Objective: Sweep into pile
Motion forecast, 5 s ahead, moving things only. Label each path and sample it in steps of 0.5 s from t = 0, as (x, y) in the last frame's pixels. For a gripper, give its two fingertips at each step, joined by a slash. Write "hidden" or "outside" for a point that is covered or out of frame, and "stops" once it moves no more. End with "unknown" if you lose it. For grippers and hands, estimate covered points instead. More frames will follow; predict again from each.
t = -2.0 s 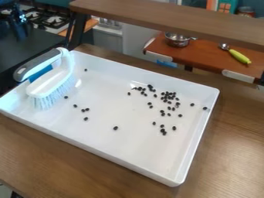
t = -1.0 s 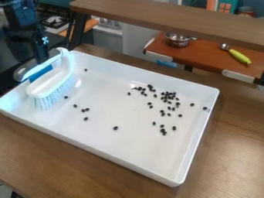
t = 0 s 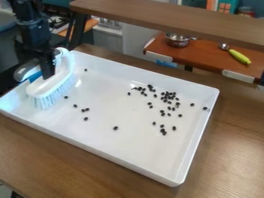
white scrub brush with grey handle: (48, 78) (50, 77) (60, 78) (80, 80) (109, 85) (138, 94) (158, 99) (176, 105) (162, 87) (139, 62) (100, 61)
white plastic tray: (114, 115) (114, 115) (114, 115) (114, 115) (120, 116) (127, 118) stops
black beans: (153, 104) (153, 104) (153, 104) (154, 104) (163, 106) (173, 107) (181, 110) (192, 114) (198, 117) (204, 119) (205, 120)
black robot gripper: (27, 71)/(48, 79) (37, 73)/(47, 78) (46, 74)/(57, 80) (67, 77)/(79, 82) (96, 82)/(110, 86) (125, 89)/(141, 94) (145, 94)/(162, 99) (163, 99)/(182, 104) (146, 77)/(165, 83) (119, 50)/(138, 55) (82, 55)/(95, 60)

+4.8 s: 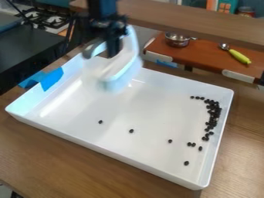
white scrub brush with grey handle: (116, 60) (75, 63) (47, 67) (38, 75) (35, 80) (34, 84) (38, 92) (62, 99) (92, 107) (115, 115) (137, 119)
black robot gripper: (98, 52)/(112, 57) (57, 58)/(69, 63) (29, 64)/(40, 69) (21, 72)/(31, 77) (18, 76)/(28, 81) (18, 81)/(27, 86) (26, 90)/(36, 95) (47, 96)/(61, 102) (78, 104)/(94, 110) (110, 116)/(129, 123) (138, 123)/(159, 130)

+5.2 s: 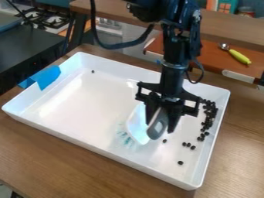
white scrub brush with grey handle: (145, 121) (158, 123) (165, 127) (169, 127) (174, 130) (179, 133) (161, 121) (111, 88) (82, 78) (64, 83) (58, 84)
black robot gripper: (149, 125)/(170, 133) (167, 134)/(190, 140) (176, 137)/(200, 143) (182, 136)/(205, 139) (185, 133)/(211, 134) (190, 130)/(217, 128) (171, 117)/(196, 112) (117, 88)/(134, 79) (84, 80)/(97, 67) (65, 82)/(76, 69) (35, 79)/(58, 68)

